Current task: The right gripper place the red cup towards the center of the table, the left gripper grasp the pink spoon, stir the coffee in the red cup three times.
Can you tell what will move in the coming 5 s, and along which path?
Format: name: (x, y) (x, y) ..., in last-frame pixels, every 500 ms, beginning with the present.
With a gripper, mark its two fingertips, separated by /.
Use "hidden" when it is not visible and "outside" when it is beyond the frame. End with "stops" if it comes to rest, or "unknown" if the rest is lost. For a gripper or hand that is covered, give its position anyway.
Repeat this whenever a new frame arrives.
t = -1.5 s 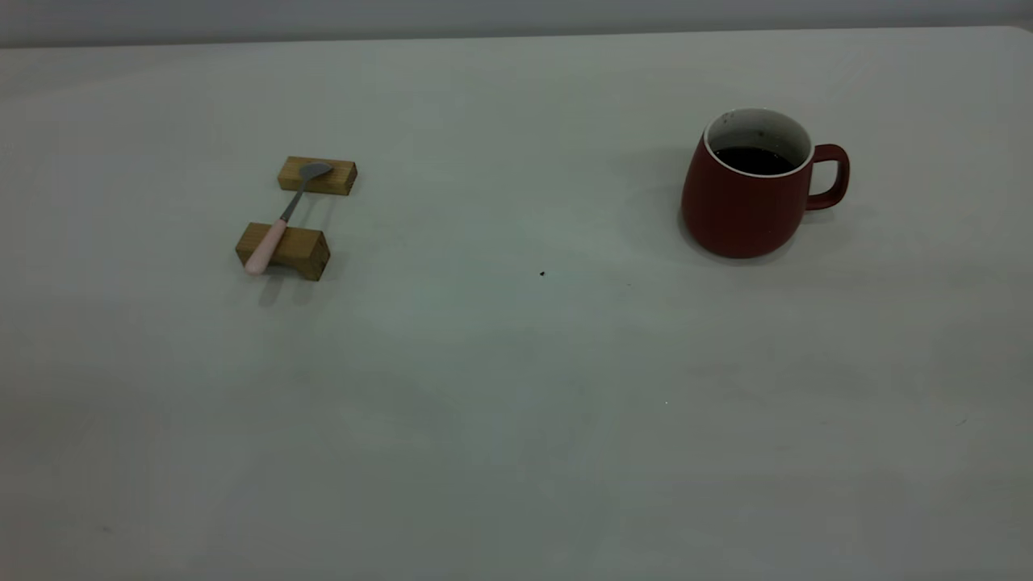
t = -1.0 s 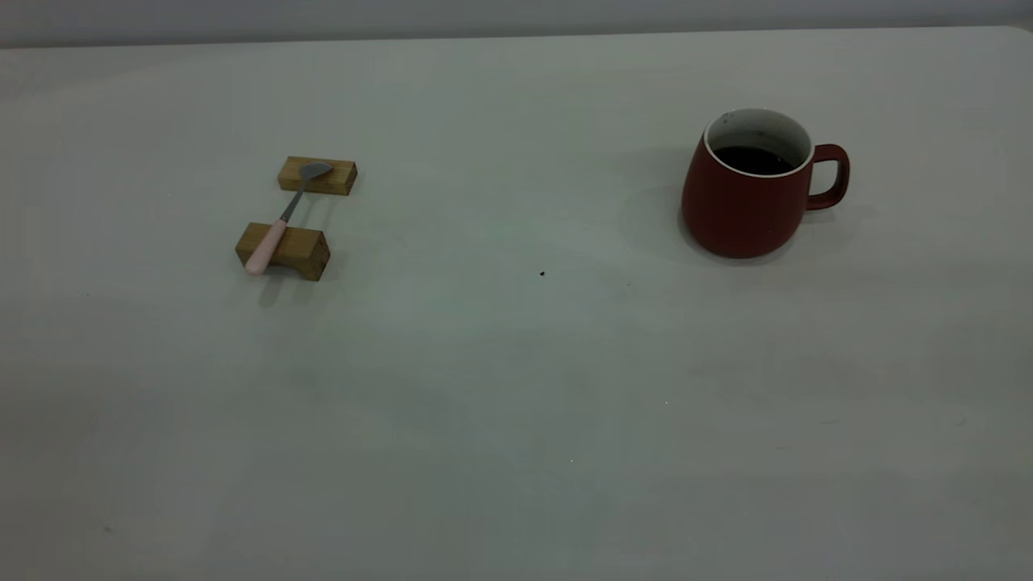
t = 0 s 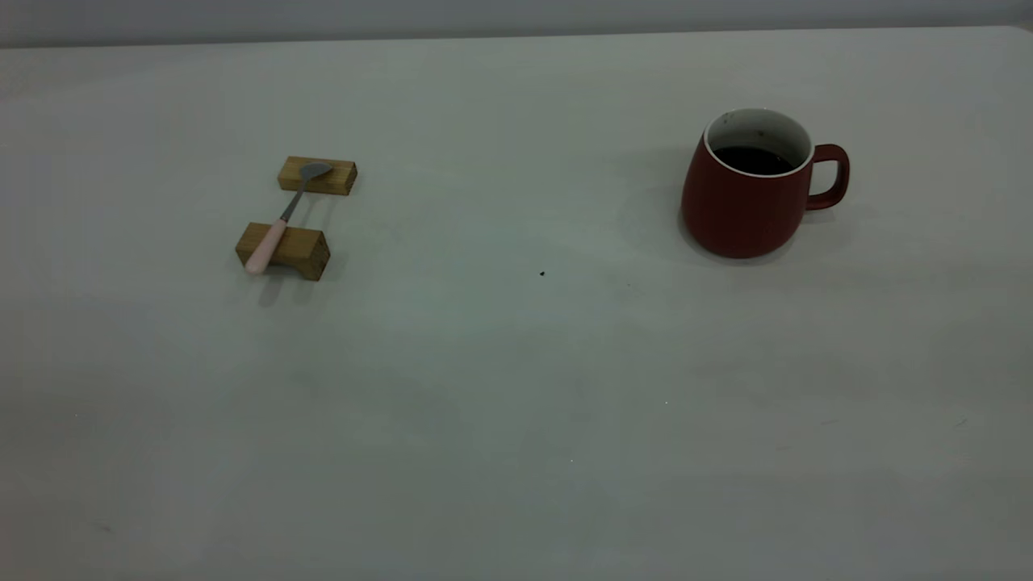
red cup: (759, 184) (759, 184) (759, 184) (759, 184) (759, 184) (759, 184) (740, 183) (672, 192) (587, 214) (566, 219) (565, 220)
robot's right gripper: outside outside outside outside (917, 144)/(949, 94) (863, 180)/(872, 129) (813, 191)/(813, 137) (725, 208)/(724, 153) (629, 227)/(631, 170) (610, 220)/(621, 166) outside

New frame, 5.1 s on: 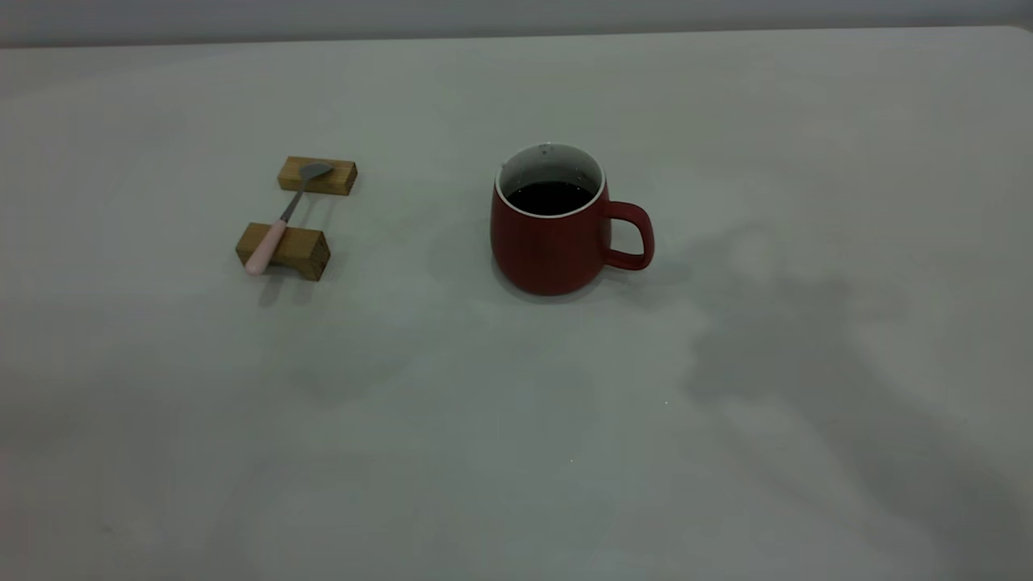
robot's left gripper: outside outside outside outside outside outside outside outside (38, 151)/(136, 144) (163, 245)/(244, 242) (237, 274)/(306, 277)

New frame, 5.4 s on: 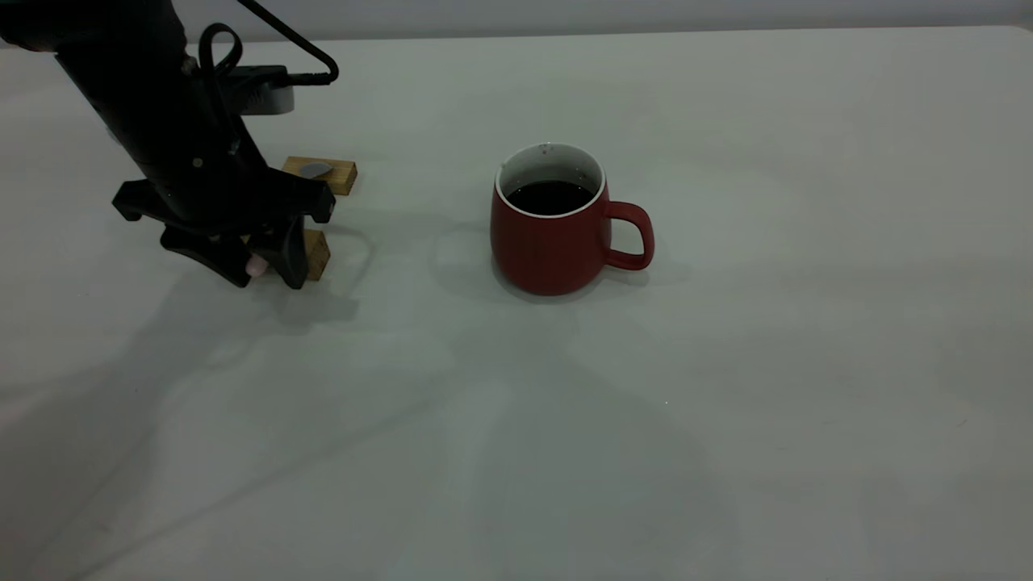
pink-handled spoon: (287, 218) (308, 207) (317, 113) (441, 83) (537, 97) (547, 159) (544, 169) (571, 175) (532, 173) (550, 186) (560, 177)
robot's left gripper: (249, 278)/(304, 280) (268, 276)/(287, 277) (289, 150)/(312, 141) outside (590, 9)/outside (588, 80)/(587, 65) (585, 102)/(586, 92) (605, 96)/(606, 83) (550, 113)/(554, 101) (598, 107)/(601, 94) (547, 117)/(553, 103)

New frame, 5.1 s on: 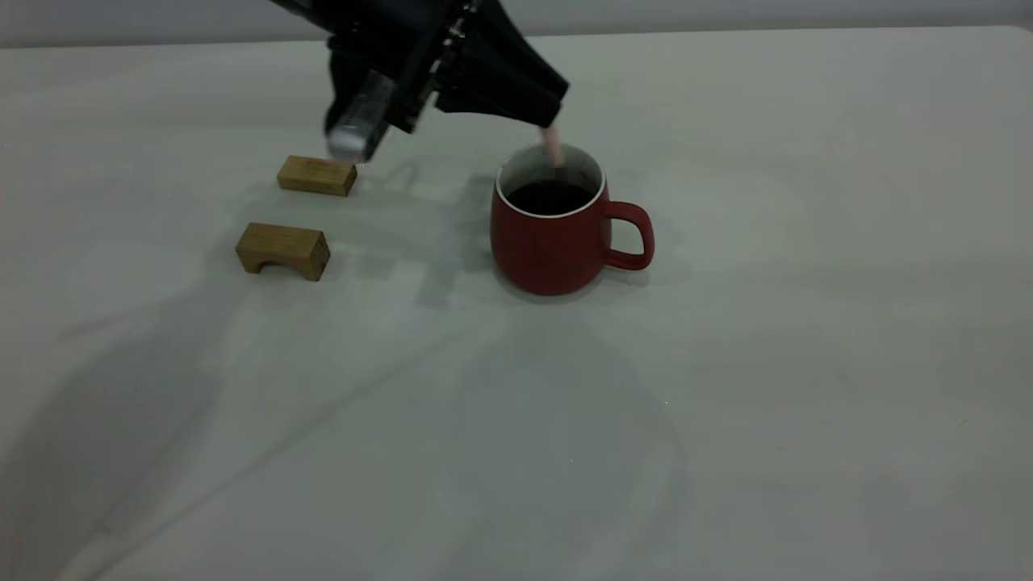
pink-handled spoon: (560, 174) (580, 184) (570, 189) (519, 181) (516, 192) stops
robot's left gripper: (561, 114)/(567, 99) (591, 130)/(598, 115) (564, 150)/(574, 134) (476, 99)/(515, 63) outside outside outside outside outside outside outside

